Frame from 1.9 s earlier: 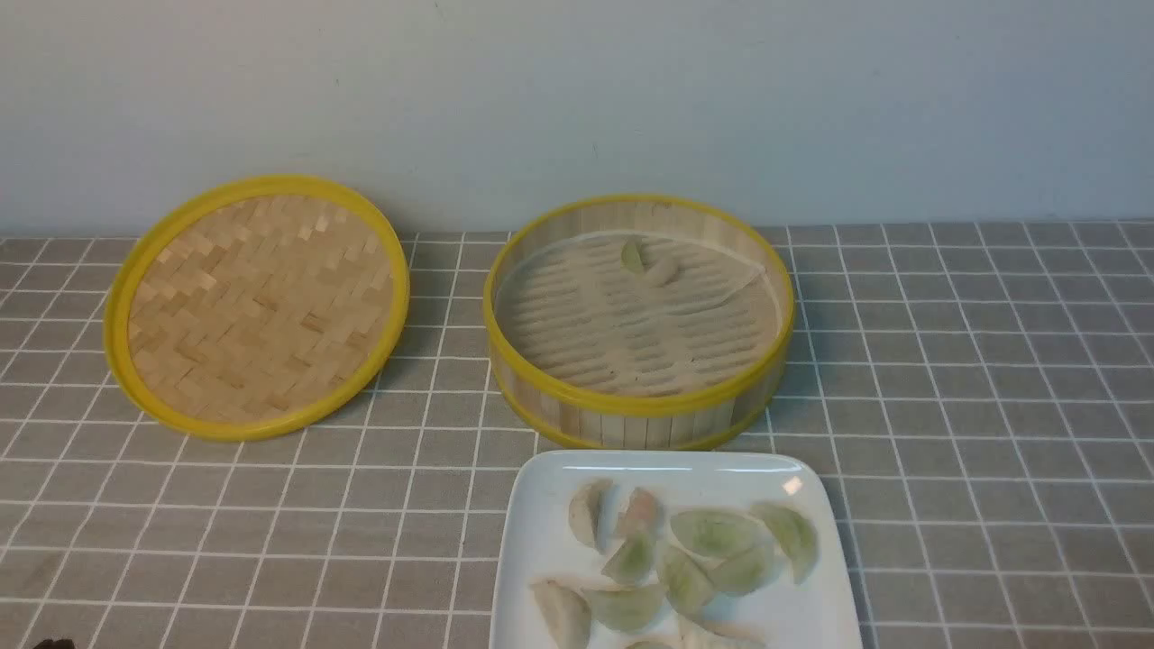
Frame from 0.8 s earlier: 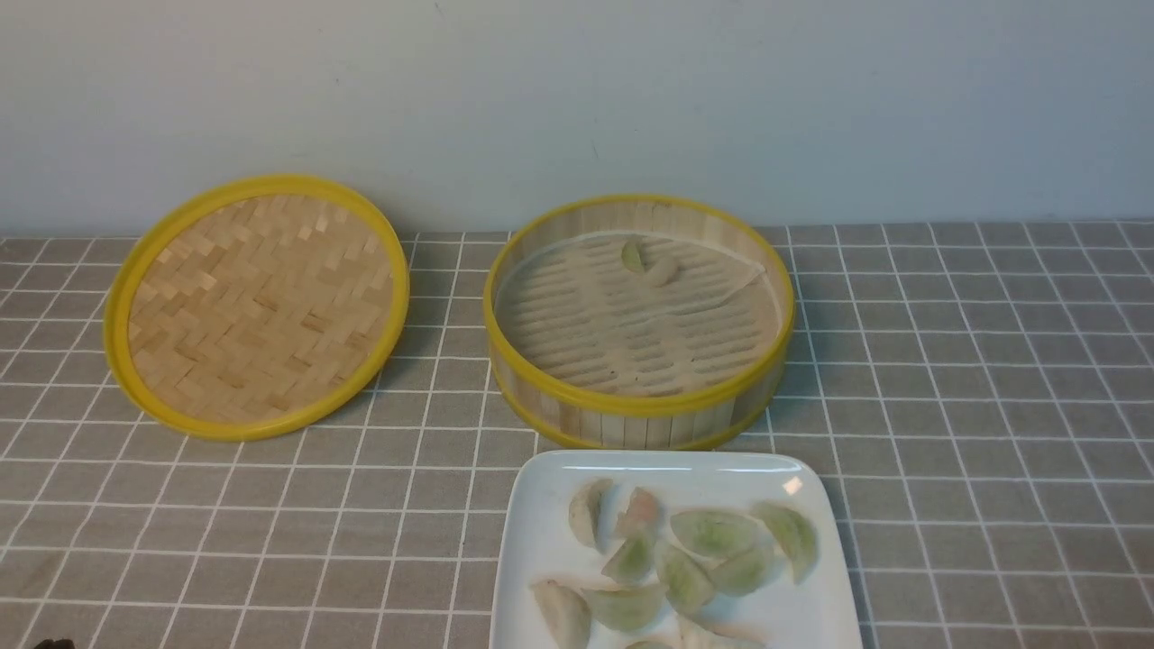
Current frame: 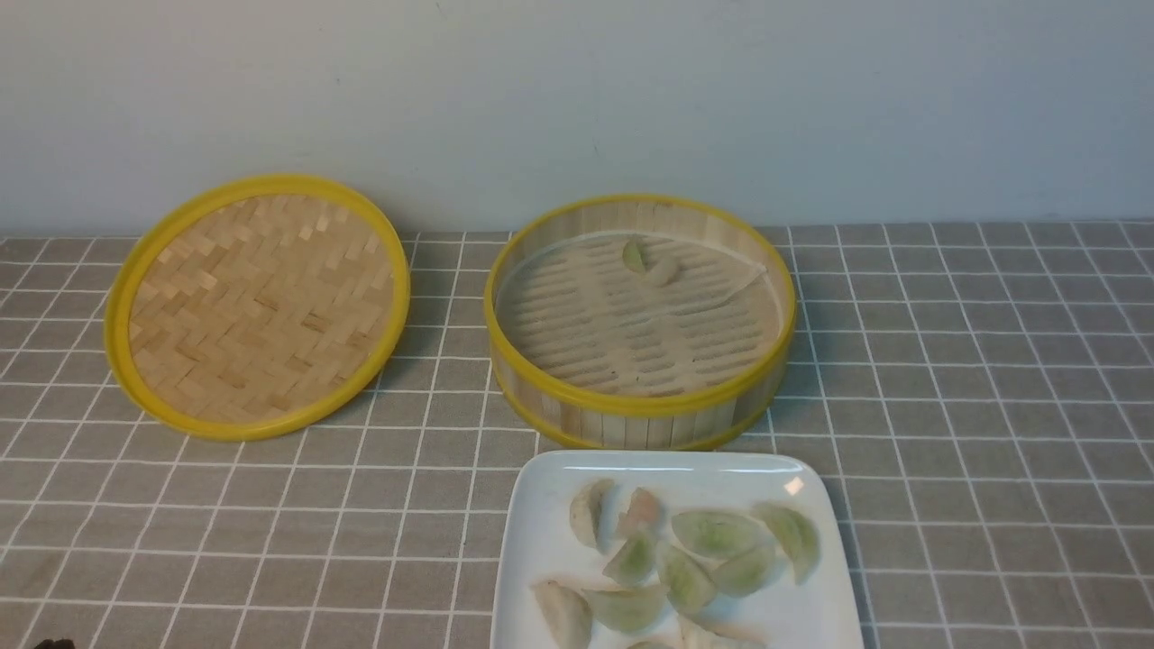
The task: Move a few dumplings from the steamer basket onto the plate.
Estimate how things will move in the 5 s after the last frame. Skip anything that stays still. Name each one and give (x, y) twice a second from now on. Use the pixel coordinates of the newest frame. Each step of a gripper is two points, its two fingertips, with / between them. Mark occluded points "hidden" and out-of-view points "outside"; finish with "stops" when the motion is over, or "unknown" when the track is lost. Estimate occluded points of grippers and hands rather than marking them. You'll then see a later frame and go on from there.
pale pink dumpling: (662, 270) (662, 270) (662, 270) (662, 270) (664, 270) (668, 267) (673, 261) (724, 418) (776, 574) (786, 631) (786, 631)
robot's right gripper: outside outside (938, 219)/(938, 219) (713, 189)/(715, 188) (655, 260)/(702, 250) (641, 279)/(683, 265) (655, 266)/(688, 257) (688, 211)/(729, 204) (775, 633)/(815, 608) (778, 618)/(818, 593) (751, 618)/(810, 588)

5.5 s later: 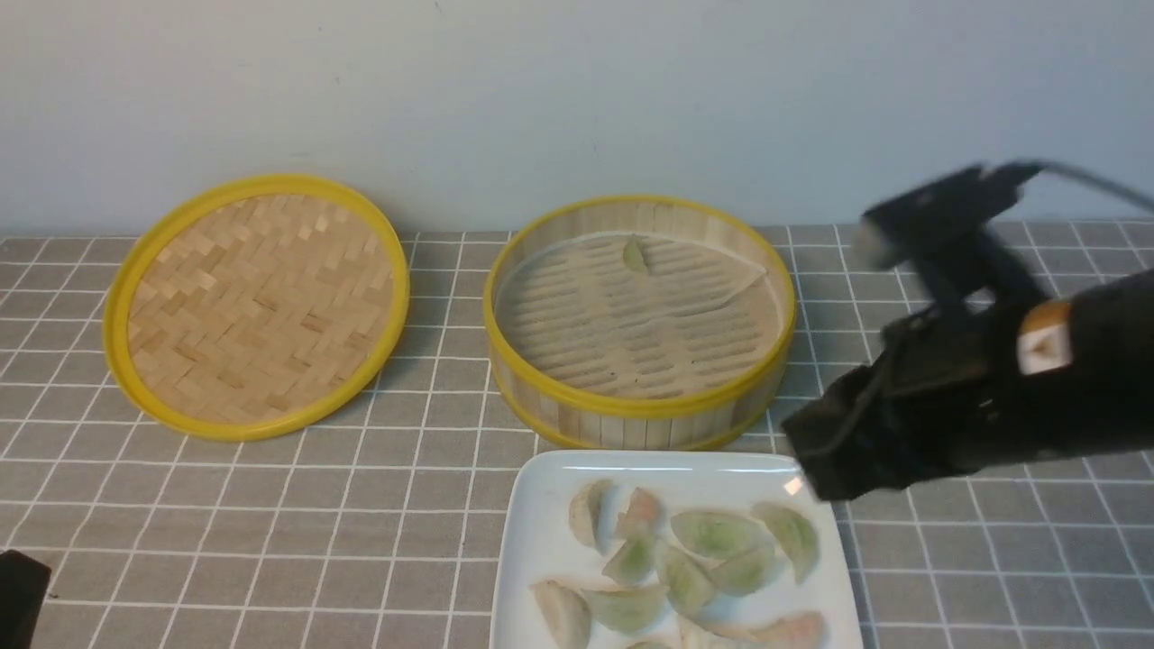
pale green dumpling: (633, 256) (633, 256) (633, 256) (633, 256) (633, 256) (633, 256) (627, 255) (617, 252) (608, 250) (601, 247) (594, 241)
bamboo steamer basket: (640, 321) (640, 321) (640, 321) (640, 321) (640, 321) (639, 321) (633, 321) (623, 320) (613, 319) stops
robot's left gripper: (30, 569)/(30, 569) outside (17, 296)/(17, 296) (393, 225)/(393, 225) (561, 155)/(561, 155) (605, 245)/(605, 245) (617, 237)/(636, 254) (600, 234)/(625, 260) (558, 236)/(558, 236) (602, 239)/(619, 255) (602, 246)/(621, 265)
robot's right gripper: (803, 436)/(817, 428) outside outside outside outside outside outside outside outside outside outside

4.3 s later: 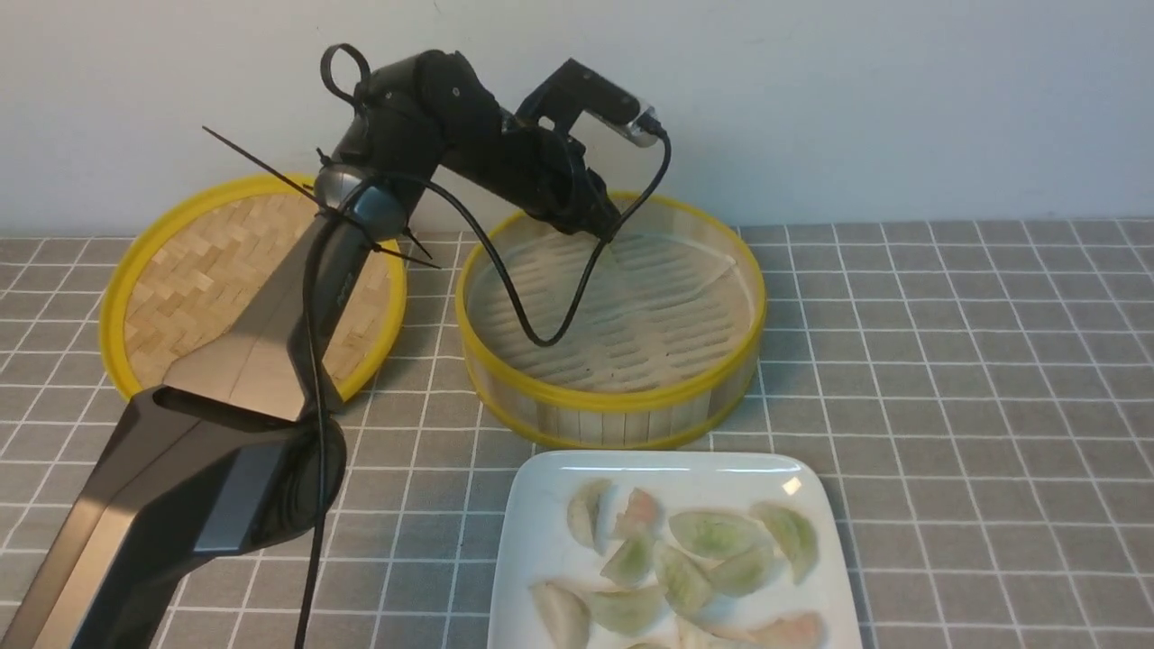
pale green dumpling: (604, 249) (596, 243) (589, 236) (572, 184) (557, 128) hidden hidden hidden hidden hidden hidden
robot's left gripper: (605, 216)/(612, 221) (596, 243)/(625, 270) (586, 247)/(605, 266) (563, 86)/(595, 98) (529, 237)/(567, 254) (612, 647)/outside outside outside (591, 431)/(591, 431) (390, 253)/(390, 253) (350, 312)/(350, 312)

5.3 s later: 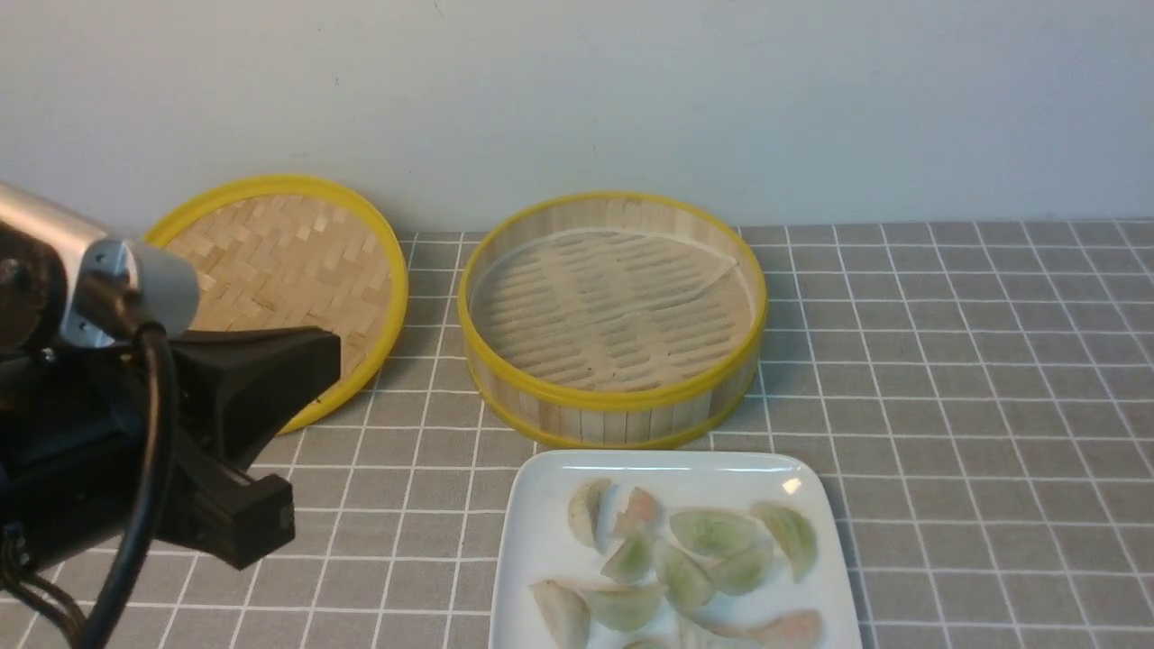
robot's left gripper: (336, 352)/(336, 352) (305, 395)/(305, 395) (325, 416)/(325, 416) (316, 413)/(316, 413) (138, 413)/(138, 413) (36, 540)/(36, 540) outside stops

